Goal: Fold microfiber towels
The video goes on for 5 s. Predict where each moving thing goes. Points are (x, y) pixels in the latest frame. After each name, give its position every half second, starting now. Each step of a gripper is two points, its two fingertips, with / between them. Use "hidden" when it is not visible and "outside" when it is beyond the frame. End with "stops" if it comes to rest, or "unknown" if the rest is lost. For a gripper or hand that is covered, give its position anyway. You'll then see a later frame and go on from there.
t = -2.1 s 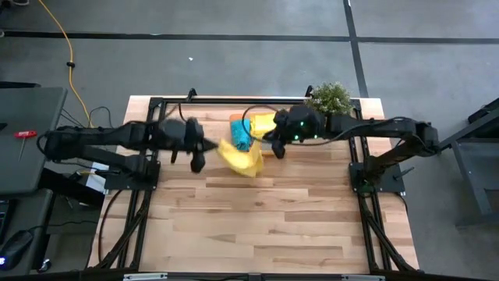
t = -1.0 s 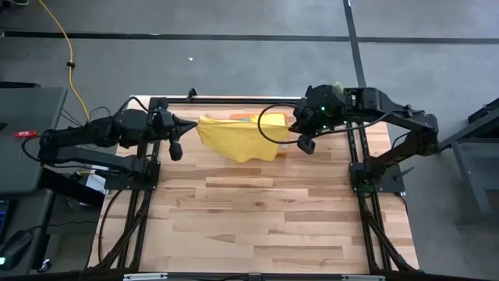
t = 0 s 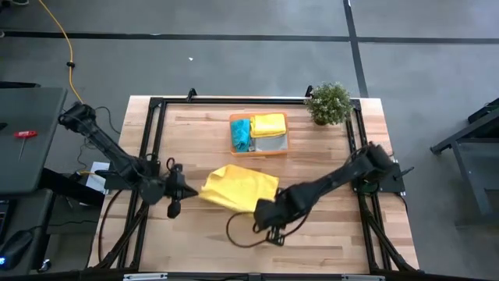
yellow microfiber towel: (240, 189) (241, 195) (241, 200) (242, 203) (242, 207) (242, 209) stops
robot's left gripper: (198, 194)/(198, 194) (202, 212)/(202, 212) (198, 228)/(198, 228) (192, 237)/(191, 240) (202, 227)/(199, 233) (214, 218)/(212, 224) (220, 225)/(220, 226) (207, 242)/(207, 242) (201, 244)/(201, 244) (209, 204)/(209, 204) (219, 187)/(217, 194)
robot's right gripper: (274, 220)/(274, 220) (281, 229)/(281, 229) (285, 236)/(285, 236) (278, 250)/(277, 244) (289, 254)/(285, 243) (286, 250)/(283, 238) (285, 249)/(282, 237) (284, 245)/(281, 233) (282, 233)/(279, 222) (296, 226)/(295, 215) (290, 218)/(291, 207)

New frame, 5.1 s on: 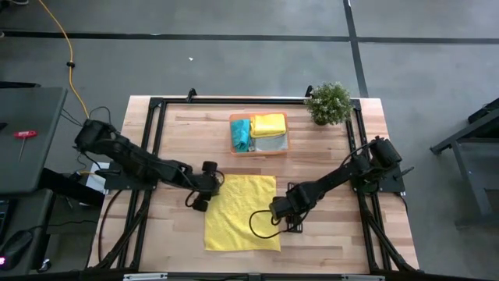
robot's left gripper: (220, 186)/(218, 194) (221, 178)/(218, 185) (207, 164)/(206, 171) (208, 216)/(205, 223) (210, 250)/(206, 256) (208, 249)/(206, 255) (205, 246)/(203, 251) (207, 245)/(205, 250) (204, 249)/(204, 249) (200, 253)/(200, 253) (199, 254)/(199, 254)
robot's right gripper: (291, 218)/(291, 206) (292, 217)/(292, 206) (293, 217)/(293, 205) (304, 211)/(305, 200) (307, 209)/(308, 198) (304, 208)/(303, 197) (302, 208)/(301, 197) (301, 208)/(301, 197) (298, 238)/(292, 227) (285, 256)/(279, 244) (277, 260)/(272, 247)

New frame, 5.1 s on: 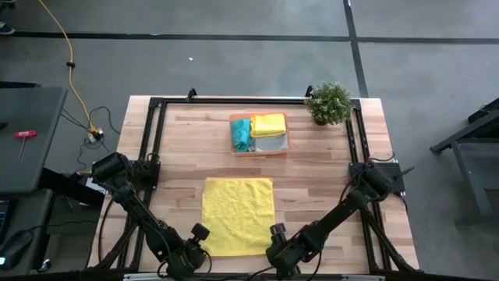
yellow microfiber towel: (238, 217) (242, 216) (248, 210) (248, 203) (247, 198) (247, 195) stops
robot's left gripper: (199, 254)/(199, 255) (201, 253)/(201, 253) (204, 247)/(204, 247) (217, 213)/(217, 213) (212, 199)/(212, 199) (208, 188)/(208, 188) (209, 181)/(209, 181) (209, 179)/(210, 180) (207, 167)/(210, 173) (212, 181)/(214, 191) (217, 202)/(217, 211)
robot's right gripper: (277, 259)/(273, 246) (280, 253)/(278, 248) (288, 241)/(288, 241) (284, 220)/(284, 220) (281, 195)/(281, 195) (279, 184)/(279, 184) (277, 177)/(277, 177) (276, 177)/(276, 177) (277, 170)/(278, 162) (286, 182)/(286, 169) (283, 196)/(284, 183)

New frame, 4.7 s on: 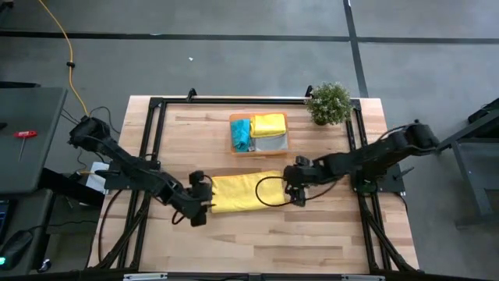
robot's left gripper: (215, 194)/(215, 204) (217, 205)/(216, 214) (215, 206)/(215, 215) (215, 206)/(215, 215) (214, 211)/(214, 212) (211, 216)/(211, 217) (214, 195)/(214, 195) (215, 189)/(215, 189) (214, 177)/(217, 181) (206, 173)/(209, 182) (200, 182)/(204, 189)
robot's right gripper: (287, 190)/(288, 178) (281, 197)/(280, 184) (281, 208)/(277, 196) (284, 213)/(281, 204) (282, 207)/(282, 207) (282, 211)/(282, 211) (277, 195)/(277, 195) (280, 190)/(280, 190) (277, 181)/(282, 179) (292, 185)/(300, 180) (288, 191)/(296, 191)

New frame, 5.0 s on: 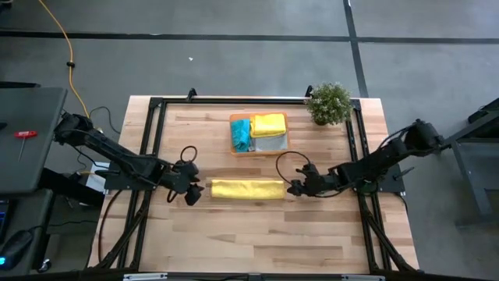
yellow microfiber towel: (248, 189) (247, 189) (242, 188) (247, 187) (261, 184) (259, 184) (251, 188) (247, 190) (248, 190) (252, 190) (252, 191)
robot's left gripper: (200, 182)/(204, 189) (199, 182)/(204, 189) (203, 185)/(207, 191) (202, 189)/(205, 197) (208, 186)/(212, 192) (224, 188)/(224, 188) (237, 194)/(237, 194) (237, 194)/(237, 194) (235, 195)/(235, 195) (235, 187)/(235, 187) (254, 196)/(254, 196)
robot's right gripper: (288, 191)/(296, 191) (277, 191)/(283, 191) (270, 187)/(278, 187) (278, 184)/(279, 184) (293, 179)/(293, 179) (286, 178)/(286, 178) (266, 186)/(266, 186) (247, 192)/(247, 192) (241, 191)/(247, 189) (265, 182)/(273, 173) (279, 175)/(288, 166)

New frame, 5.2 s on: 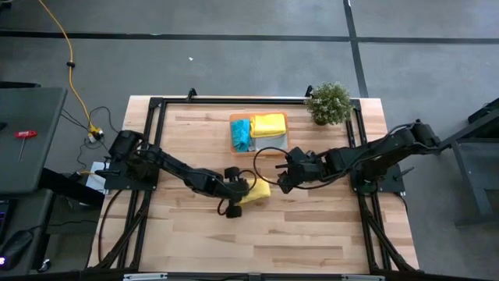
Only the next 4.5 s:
yellow microfiber towel: (251, 191) (246, 187) (246, 187) (246, 187) (246, 188) (246, 188) (251, 184) (255, 180) (252, 160) (242, 134)
robot's left gripper: (246, 195)/(246, 195) (240, 191)/(240, 191) (239, 190)/(239, 190) (240, 190)/(240, 190) (240, 190)/(240, 190) (240, 190)/(240, 190) (239, 186)/(239, 186) (218, 164)/(218, 164) (205, 145)/(205, 145) (208, 149)/(208, 149)
robot's right gripper: (278, 175)/(288, 167) (278, 188)/(286, 178) (260, 177)/(264, 168) (262, 180)/(266, 175) (254, 181)/(259, 178) (254, 189)/(259, 185) (259, 192)/(259, 191) (263, 191)/(263, 191) (260, 160)/(260, 160) (239, 136)/(239, 136)

